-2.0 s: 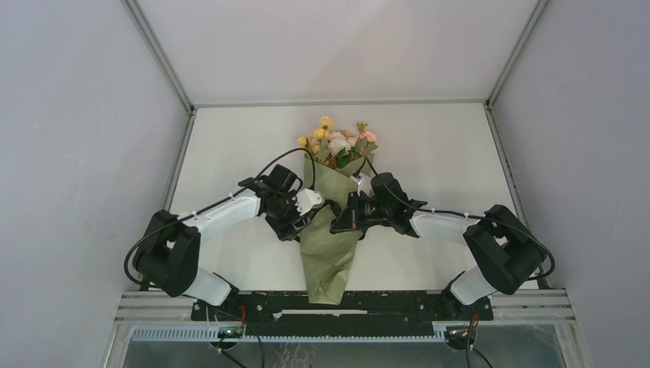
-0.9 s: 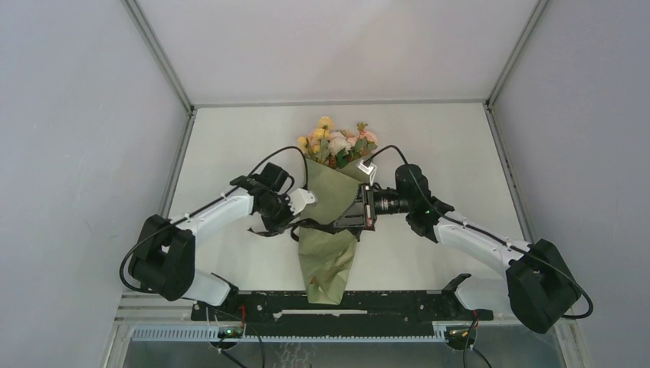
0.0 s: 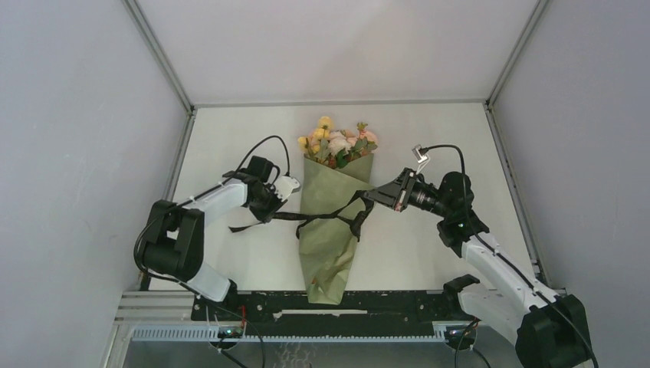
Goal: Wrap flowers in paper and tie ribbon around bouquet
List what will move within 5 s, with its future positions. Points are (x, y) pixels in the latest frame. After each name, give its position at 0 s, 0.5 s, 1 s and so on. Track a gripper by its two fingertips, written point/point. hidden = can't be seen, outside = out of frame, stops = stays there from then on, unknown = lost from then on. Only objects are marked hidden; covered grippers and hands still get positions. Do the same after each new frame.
black ribbon: (320, 217) (321, 215) (326, 217) (325, 217) (332, 214) (339, 225) (346, 232) (350, 234) (354, 234) (354, 227) (325, 225)
robot's left gripper: (270, 220)/(270, 220) (270, 219)/(270, 219) (271, 220)/(271, 220) (272, 215)/(272, 215) (260, 204)/(260, 204) (221, 231)/(221, 231) (203, 232)/(203, 232) (226, 213)/(226, 213) (296, 237)/(296, 237) (288, 214)/(288, 214) (264, 218)/(264, 218)
robot's right gripper: (364, 194)/(364, 194) (358, 186)/(358, 186) (366, 184)/(366, 184) (351, 187)/(351, 187) (392, 149)/(392, 149) (477, 223)/(477, 223) (500, 223)/(500, 223) (448, 192)/(457, 201) (372, 220)/(379, 223) (361, 201)/(370, 197) (302, 230)/(308, 212)

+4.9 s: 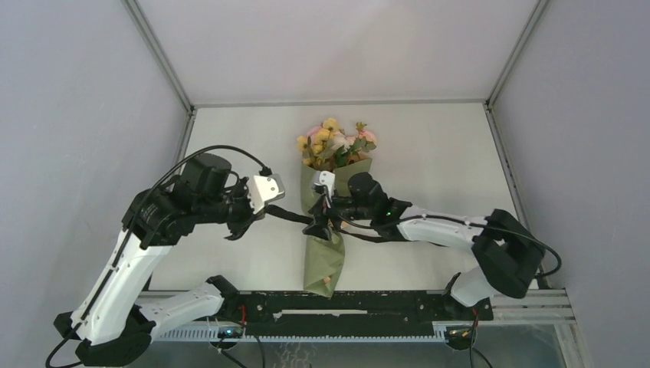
black ribbon: (325, 225) (325, 229) (328, 228) (331, 229) (334, 231) (337, 232) (344, 234) (351, 236) (356, 237) (360, 238) (362, 238)
robot's left gripper: (265, 215)/(265, 215) (266, 227)/(266, 227) (264, 225)/(264, 226) (267, 221)/(282, 243) (297, 212)/(314, 227) (305, 212)/(316, 220) (317, 215)/(317, 215) (317, 223)/(317, 223) (319, 231)/(319, 231) stops
robot's right gripper: (304, 230)/(310, 212) (290, 238)/(295, 220) (294, 221)/(294, 221) (303, 213)/(303, 213) (305, 210)/(305, 210) (306, 208)/(306, 208) (306, 208)/(306, 208) (362, 188)/(378, 193) (439, 231)/(451, 250) (445, 232)/(453, 246) (442, 227)/(442, 227)

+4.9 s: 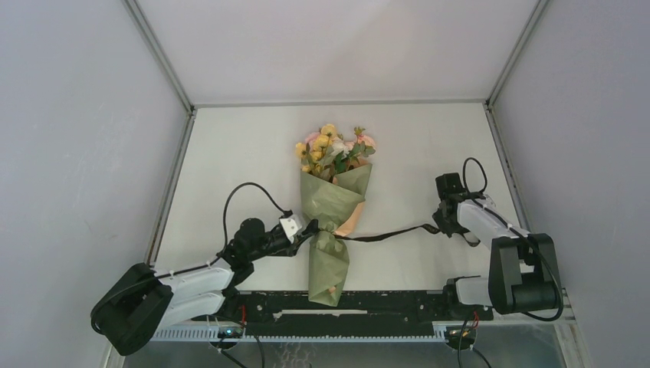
black ribbon: (363, 239) (350, 226) (318, 207) (311, 211) (307, 215) (306, 215) (305, 216) (303, 222) (303, 222) (306, 222) (309, 223)
robot's left gripper: (316, 231)/(316, 231) (318, 234)/(318, 234) (318, 237)/(318, 237) (318, 237)/(318, 237) (318, 238)/(318, 238) (318, 237)/(318, 237) (314, 227)/(320, 252) (289, 206)/(288, 227) (289, 205)/(287, 221) (289, 222)/(289, 222) (312, 258)/(312, 258)
robot's right gripper: (443, 229)/(443, 229) (393, 160)/(393, 160) (270, 155)/(270, 155) (272, 178)/(287, 168) (305, 218)/(321, 210) (305, 238)/(316, 236) (318, 239)/(318, 239) (322, 229)/(322, 229) (325, 226)/(325, 226) (326, 222)/(326, 222) (326, 216)/(326, 216)

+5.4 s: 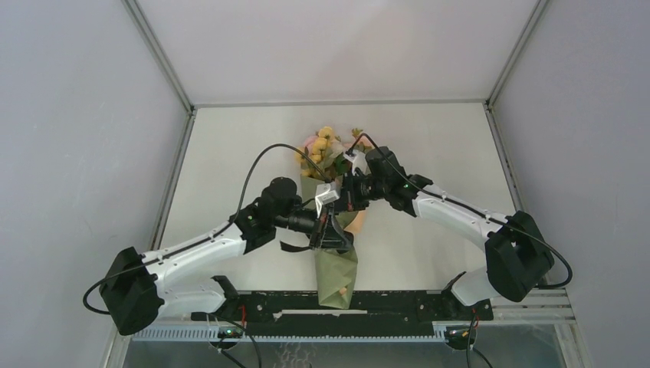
black ribbon: (313, 226) (319, 226) (322, 227) (324, 233) (324, 238) (324, 239) (324, 239) (313, 238) stops
robot's left gripper: (353, 246)/(353, 246) (355, 250)/(356, 253) (333, 241)/(331, 264) (314, 222)/(316, 233) (326, 216)/(330, 226) (324, 213)/(329, 225) (327, 218)/(329, 229) (328, 220)/(328, 220) (323, 217)/(323, 217) stops
robot's right gripper: (330, 209)/(330, 209) (330, 207)/(330, 207) (332, 210)/(332, 210) (329, 214)/(329, 214) (324, 220)/(324, 220) (325, 219)/(325, 219) (326, 221)/(326, 221) (337, 214)/(340, 213) (330, 233)/(334, 230) (311, 271)/(309, 254) (309, 284)/(302, 269)

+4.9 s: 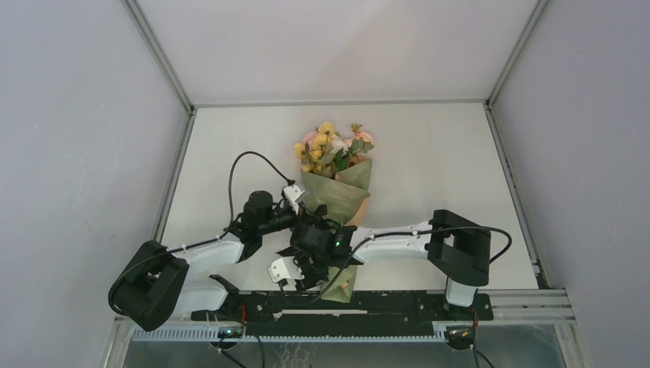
black ribbon: (310, 242) (310, 241) (313, 240) (330, 238) stops
robot's left gripper: (320, 217)/(320, 217) (319, 217)/(319, 217) (319, 217)/(319, 217) (321, 219)/(321, 219) (322, 218)/(322, 218) (320, 221)/(320, 221) (319, 221)/(319, 221) (319, 221)/(319, 221) (300, 216)/(311, 223) (303, 217)/(308, 227) (327, 233)/(329, 242)
robot's right gripper: (308, 284)/(301, 269) (307, 270)/(307, 270) (313, 248)/(313, 248) (374, 217)/(374, 217) (343, 260)/(345, 259) (354, 225)/(366, 217) (334, 215)/(338, 213) (328, 221)/(331, 219) (332, 221)/(332, 221) stops

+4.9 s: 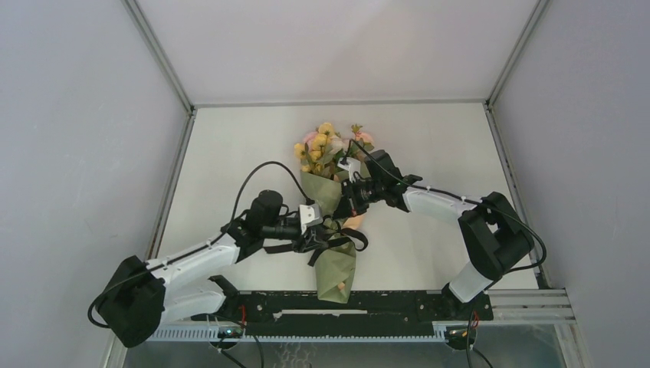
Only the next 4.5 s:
robot's left gripper: (326, 233)/(328, 244) (329, 230)/(330, 235) (329, 223)/(329, 223) (330, 217)/(331, 218) (332, 215)/(332, 216) (332, 213)/(333, 214) (331, 215)/(332, 216) (330, 214)/(331, 215) stops
robot's right gripper: (332, 217)/(332, 217) (334, 217)/(334, 217) (333, 216)/(333, 216) (334, 217)/(334, 217) (339, 204)/(342, 204) (342, 206)/(343, 206) (335, 215)/(336, 214) (331, 216)/(334, 215) (330, 223)/(334, 220) (333, 222)/(333, 222)

